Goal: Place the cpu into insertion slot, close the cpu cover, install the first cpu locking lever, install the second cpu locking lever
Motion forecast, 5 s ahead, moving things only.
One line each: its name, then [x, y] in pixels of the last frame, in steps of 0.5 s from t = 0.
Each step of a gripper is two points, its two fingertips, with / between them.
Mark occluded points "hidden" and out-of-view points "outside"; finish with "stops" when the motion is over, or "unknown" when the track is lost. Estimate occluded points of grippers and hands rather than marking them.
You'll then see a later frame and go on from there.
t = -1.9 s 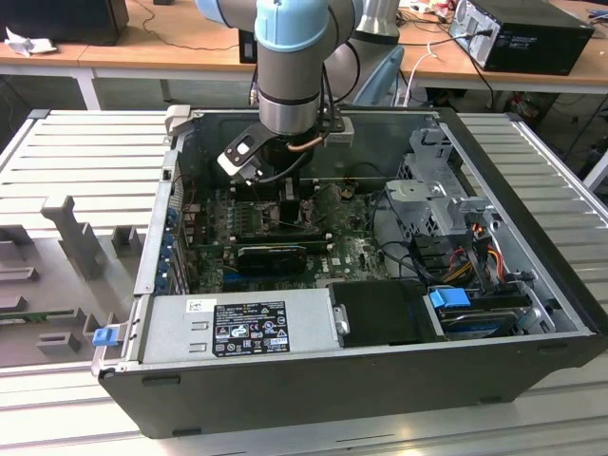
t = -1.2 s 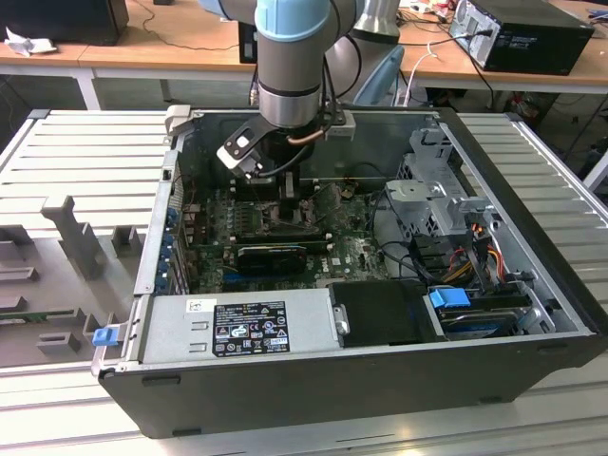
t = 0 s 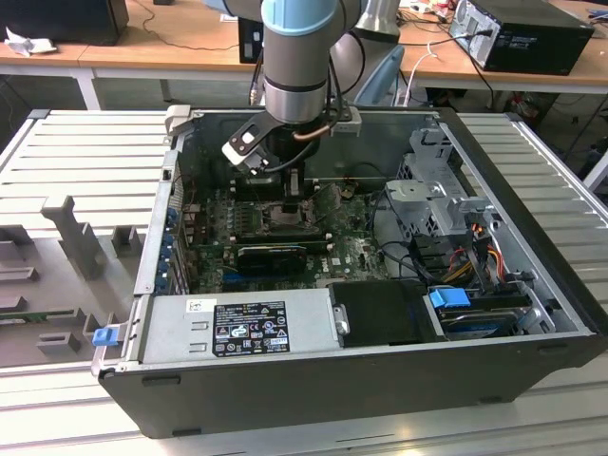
gripper: [290, 214]/[290, 214] [294, 214]/[294, 214] [294, 212]/[294, 212] [295, 208]/[294, 208] [295, 204]/[295, 203] [295, 201]/[295, 201] [302, 201]/[302, 201] [305, 200]/[305, 200] [307, 198]/[307, 198] [312, 196]/[312, 195] [315, 193]/[315, 193]

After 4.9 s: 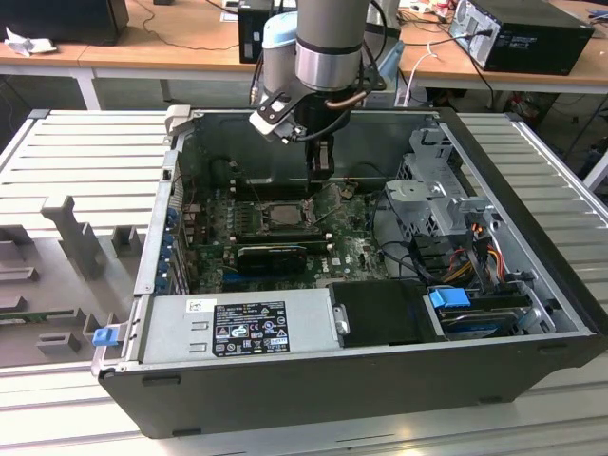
gripper: [314, 193]/[314, 193] [326, 193]/[326, 193] [344, 193]/[344, 192] [350, 197]/[350, 197] [347, 198]/[346, 198] [344, 198]/[344, 198] stops

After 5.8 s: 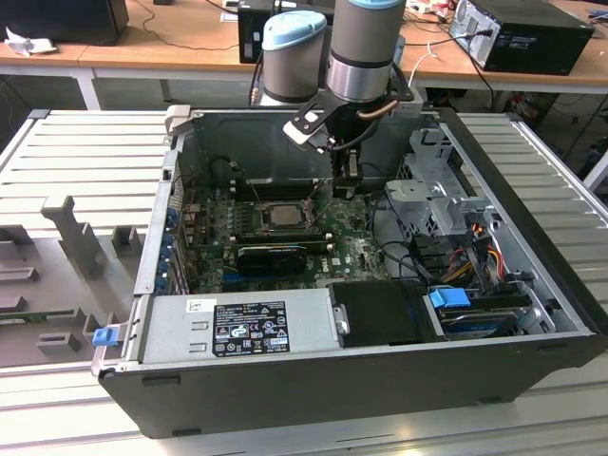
metal CPU cover: [321, 200] [320, 200] [319, 200] [316, 199] [314, 199] [311, 199] [309, 199] [301, 201] [290, 210] [287, 216] [287, 216]
gripper: [338, 198]/[338, 198] [337, 199]/[337, 198] [335, 199]/[335, 198] [331, 199]/[331, 198] [328, 199]/[328, 198] [325, 199]/[325, 199] [322, 199]/[322, 199] [319, 199]/[319, 199] [317, 199]/[317, 199] [312, 199]/[312, 199] [305, 204]/[305, 204]

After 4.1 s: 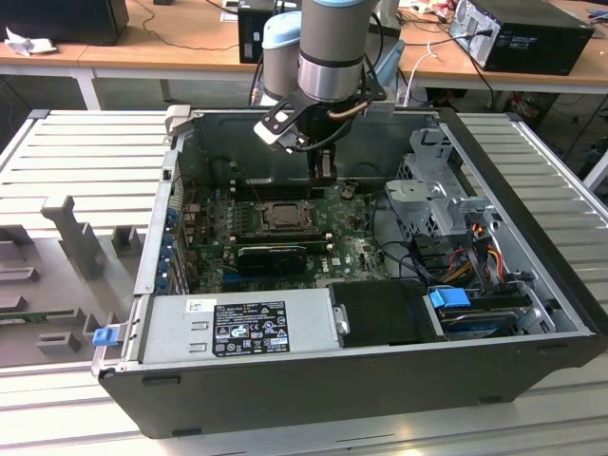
gripper: [316, 199]/[316, 199] [311, 200]/[311, 199] [303, 205]/[303, 205] [294, 206]/[294, 206] [288, 206]/[288, 206] [284, 207]/[284, 206] [283, 206]/[283, 206] [284, 206]/[283, 206] [283, 206]/[283, 205] [284, 203]/[284, 203] [284, 199]/[284, 199]

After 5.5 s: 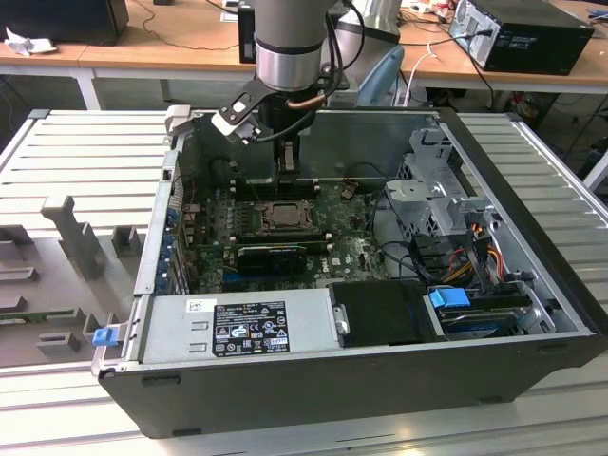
gripper: [284, 194]/[284, 194] [284, 189]/[284, 189] [285, 183]/[285, 183] stops

